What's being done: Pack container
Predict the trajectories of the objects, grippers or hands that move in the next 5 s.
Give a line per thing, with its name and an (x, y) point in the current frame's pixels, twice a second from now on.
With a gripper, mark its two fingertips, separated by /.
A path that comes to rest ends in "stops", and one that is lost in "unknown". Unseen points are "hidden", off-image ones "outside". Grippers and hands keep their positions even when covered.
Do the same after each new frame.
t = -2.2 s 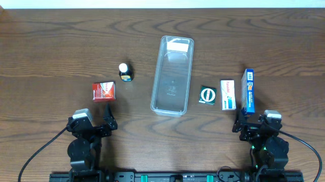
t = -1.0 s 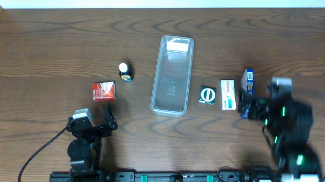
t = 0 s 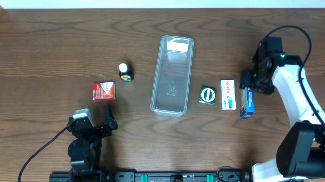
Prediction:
large blue and white box: (247, 94) (246, 94) (221, 48) (193, 52) (169, 58) (163, 63) (164, 63) (172, 67) (175, 69) stops
robot's right gripper: (243, 88)/(258, 92) (249, 92)/(251, 92) (222, 51)/(223, 51) (179, 55)/(180, 56) (169, 56)/(176, 59) (169, 56)/(172, 57) (155, 56)/(155, 56) (169, 64)/(169, 64) (168, 62)/(168, 62) (165, 71)/(165, 71) (171, 89)/(171, 89)

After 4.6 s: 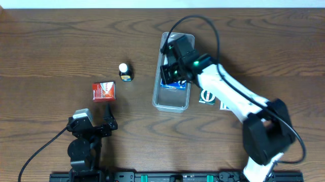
white Panadol box: (227, 95) (227, 95) (227, 95) (227, 95) (227, 95) (227, 95) (227, 95) (229, 95) (231, 90) (227, 64) (192, 59)
robot's right gripper: (163, 78)/(163, 78) (171, 89)/(171, 89) (169, 88)/(169, 88) (166, 93)/(166, 93) (167, 85)/(167, 85) (171, 85)/(182, 82) (218, 76)/(242, 82) (222, 98)/(241, 104) (227, 100)/(236, 103) (217, 67)/(228, 71) (174, 58)/(184, 59)

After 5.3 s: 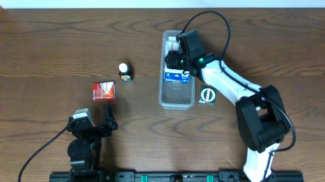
small dark green box: (208, 95) (208, 95) (208, 95) (208, 95) (208, 95) (211, 92) (211, 86) hidden (181, 62) stops
robot's right gripper: (165, 60)/(176, 62) (162, 60)/(171, 61) (192, 58)/(211, 60) (208, 86)/(228, 91) (202, 94)/(220, 100) (206, 95)/(219, 98) (200, 64)/(214, 67) (175, 56)/(189, 57) (174, 58)/(190, 61) (176, 59)/(192, 62) (236, 51)/(261, 63)

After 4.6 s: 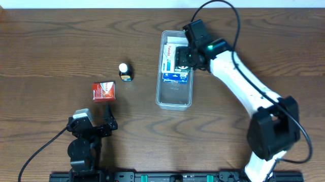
red medicine box: (104, 92) (104, 92) (104, 92) (104, 92) (104, 92) (104, 92) hidden hidden hidden (175, 92) (176, 92)
robot's left gripper: (84, 109)/(109, 105) (84, 109)/(109, 105) (83, 108)/(108, 103) (79, 96)/(105, 90) (93, 91)/(116, 89) (97, 93)/(119, 91) (97, 95)/(114, 94) (99, 72)/(116, 72) (165, 73)/(182, 78) (171, 88)/(186, 90) (173, 90)/(189, 92)
robot's right gripper: (179, 59)/(196, 62) (248, 55)/(275, 70) (260, 67)/(290, 83) stops

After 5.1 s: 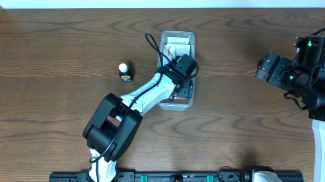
clear plastic container: (177, 71) (175, 79) stops
large blue and white box: (176, 64) hidden hidden hidden (174, 72) stops
white Panadol box: (169, 59) (166, 68) stops
red medicine box: (176, 92) (178, 100) (178, 100) (178, 100) (178, 100) (178, 100) (178, 100) (178, 100) hidden hidden hidden
robot's left gripper: (173, 89)/(192, 91) (171, 80)/(195, 83) (130, 67)/(155, 67) (116, 67)/(133, 66) (121, 67)/(131, 67) (124, 67)/(129, 67) (132, 68)/(137, 68) (157, 86)/(163, 87) (175, 100)/(180, 101) (179, 103)/(184, 103) (179, 104)/(188, 104)

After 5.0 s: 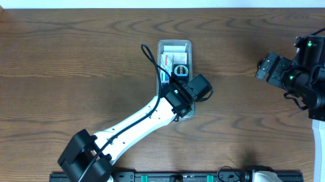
robot's left gripper: (179, 104)/(188, 104) (176, 101)/(195, 102) (121, 73)/(145, 72) (95, 69)/(125, 69) (90, 64)/(121, 64) (74, 82)/(104, 82) (85, 106)/(112, 106) (88, 112)/(114, 111) stops

